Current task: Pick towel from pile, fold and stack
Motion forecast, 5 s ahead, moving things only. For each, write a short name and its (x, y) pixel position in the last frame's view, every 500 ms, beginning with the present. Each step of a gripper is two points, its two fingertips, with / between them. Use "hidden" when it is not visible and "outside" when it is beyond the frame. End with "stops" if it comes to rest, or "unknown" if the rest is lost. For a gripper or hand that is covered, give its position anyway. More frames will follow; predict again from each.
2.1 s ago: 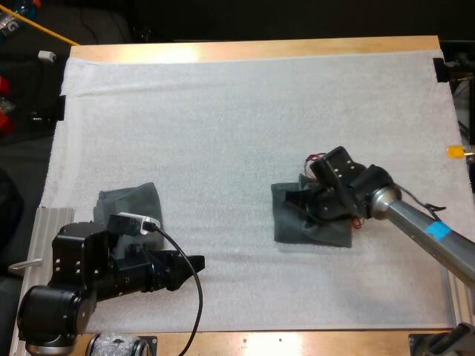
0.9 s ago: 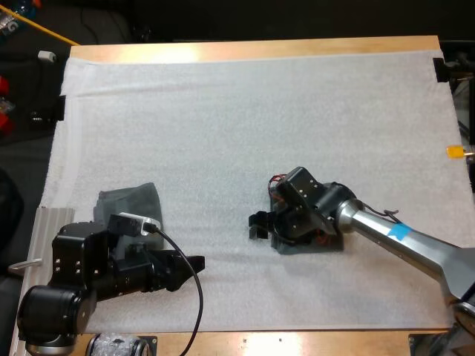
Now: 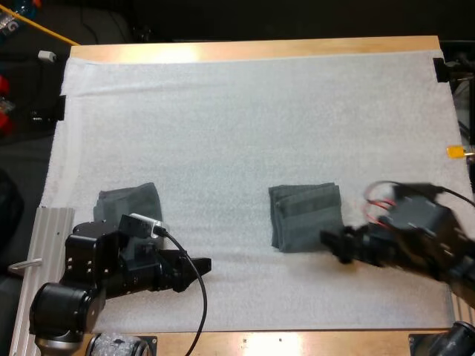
folded dark gray towel: (307, 218) (307, 218) (307, 218) (307, 218) (307, 218) (311, 218) (313, 217) (303, 215) (288, 212) (282, 212) (282, 214)
robot's left gripper: (189, 256)/(210, 258) (196, 235)/(218, 236) (237, 215)/(260, 211) (251, 222)/(272, 210) (268, 223)/(289, 209) (305, 228)/(325, 218) (311, 223)/(312, 223) (288, 214)/(288, 214) (267, 206)/(268, 206) (270, 189)/(284, 191) (247, 183)/(275, 189)
robot's right gripper: (326, 238)/(361, 222) (366, 247)/(405, 233) (366, 247)/(405, 232) (367, 247)/(406, 233) (367, 248)/(406, 234) (367, 248)/(406, 234) (372, 257)/(412, 243) stops

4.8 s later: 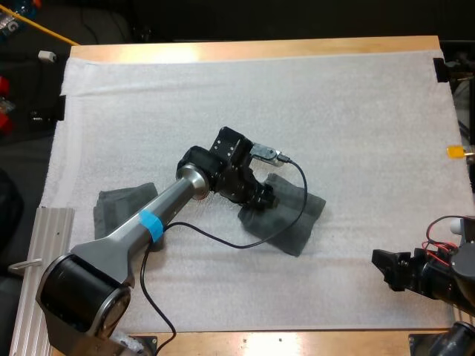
folded dark gray towel: (282, 214) (283, 214) (284, 216) (274, 205) (207, 183) (141, 201) (127, 219) (123, 222) stops
robot's left gripper: (254, 190)/(281, 195) (249, 195)/(276, 200) (268, 212)/(290, 213) (270, 198)/(274, 199) (204, 176)/(208, 177) (131, 201)/(135, 199) (112, 215)/(122, 210) (85, 199)/(109, 188) (85, 201)/(113, 196) (110, 239)/(135, 232) (110, 191)/(134, 184)
robot's right gripper: (372, 257)/(412, 243) (372, 257)/(412, 243) (372, 257)/(412, 243) (372, 257)/(412, 243) (372, 257)/(412, 243) (372, 257)/(412, 243) (372, 257)/(412, 243) (358, 249)/(395, 233) (324, 248)/(349, 224) (321, 249)/(344, 224) (321, 249)/(344, 224)

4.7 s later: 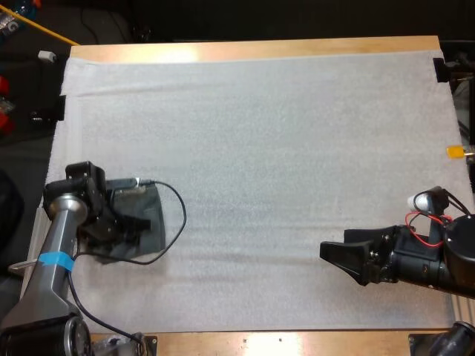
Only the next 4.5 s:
robot's left gripper: (115, 233)/(139, 227) (112, 185)/(135, 178) (115, 183)/(138, 175) (96, 146)/(123, 141) (98, 165)/(128, 164) (111, 191)/(143, 196) (101, 271)/(133, 278) (104, 305)/(135, 311) (107, 264)/(139, 271) (114, 254)/(145, 260)
robot's right gripper: (321, 249)/(344, 224) (321, 249)/(344, 224) (321, 249)/(344, 224) (328, 221)/(362, 199) (397, 170)/(439, 161) (446, 194)/outside (471, 257)/outside (459, 285)/outside (444, 252)/outside (436, 252)/outside

